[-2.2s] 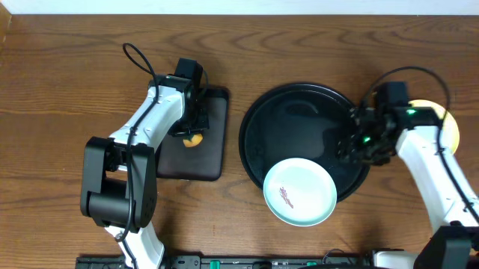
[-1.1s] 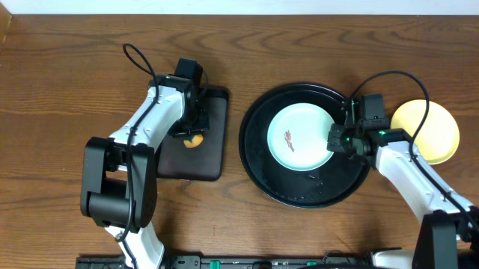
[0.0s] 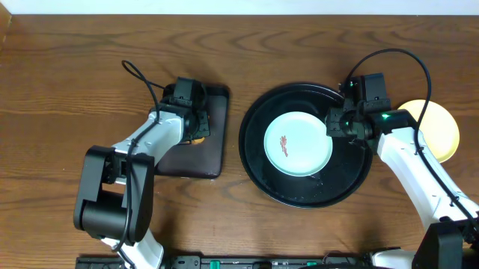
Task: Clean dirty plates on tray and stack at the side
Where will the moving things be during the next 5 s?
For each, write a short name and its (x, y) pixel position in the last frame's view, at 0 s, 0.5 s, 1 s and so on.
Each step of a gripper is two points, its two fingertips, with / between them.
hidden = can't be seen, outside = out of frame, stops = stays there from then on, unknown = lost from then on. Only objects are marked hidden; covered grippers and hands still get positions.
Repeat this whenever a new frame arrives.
orange and green sponge: (195, 130) (193, 133) (203, 120) (227, 115) (288, 136) (283, 136) (291, 140) (293, 142) (287, 127) (279, 126) (268, 127)
black rectangular tray: (192, 131) (189, 136) (189, 140) stops
robot's left gripper: (194, 131)/(196, 130) (192, 132)/(193, 132) (190, 142)/(191, 142) (223, 109)/(224, 109) (288, 141)/(289, 140) (270, 133)/(272, 133) (299, 140)/(301, 140) (279, 145)/(280, 144) (273, 123)/(274, 123) (296, 138)/(297, 138) (272, 147)/(274, 147)
robot's right gripper: (327, 120)/(343, 121) (329, 125)/(346, 126) (325, 139)/(338, 140) (328, 139)/(328, 139) stops

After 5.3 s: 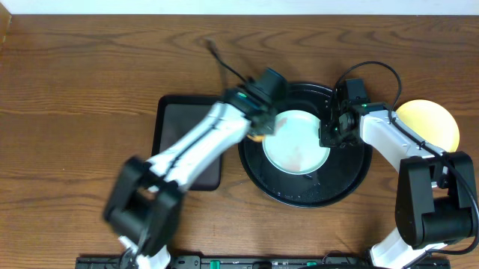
pale green plate: (296, 143) (296, 143) (298, 138) (306, 121) (310, 113) (308, 116) (311, 115) (311, 115) (315, 111) (311, 114) (363, 103)
orange and green sponge: (260, 127) (203, 121) (200, 140) stops
robot's left gripper: (255, 123)/(256, 123) (194, 122)/(196, 122) (183, 123)/(202, 119) (174, 112)/(203, 105) stops
robot's right gripper: (327, 140)/(327, 140) (327, 140)/(327, 140) (329, 135)/(329, 135) (341, 109)/(341, 109) (331, 107)/(331, 107) (322, 103)/(322, 103) (324, 103)/(324, 103) (324, 103)/(324, 103) (330, 101)/(330, 101) (331, 104)/(331, 104) (406, 112)/(406, 112)

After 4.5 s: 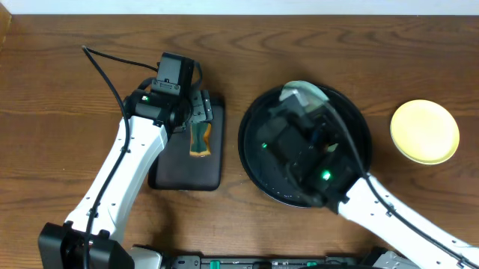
pale green plate: (311, 114) (363, 103) (436, 126) (428, 135) stops
robot's left gripper: (174, 112)/(204, 105) (174, 112)/(204, 105) (174, 112)/(204, 105) (174, 112)/(204, 105) (174, 112)/(204, 105) (174, 112)/(204, 105) (174, 112)/(204, 106) (174, 112)/(204, 105) (174, 112)/(204, 106) (174, 112)/(204, 105) (154, 104)/(186, 96)
robot's right gripper: (331, 104)/(331, 104) (406, 112)/(406, 112) (466, 151)/(467, 152) (438, 93)/(451, 106) (330, 128)/(361, 123) (340, 118)/(381, 110) (345, 154)/(387, 148) (342, 155)/(382, 151) stops

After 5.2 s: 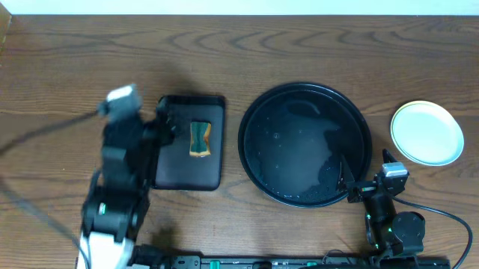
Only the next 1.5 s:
robot's left gripper: (130, 113)/(162, 101) (113, 154)/(141, 142) (121, 160)/(148, 149) (121, 160)/(148, 149)

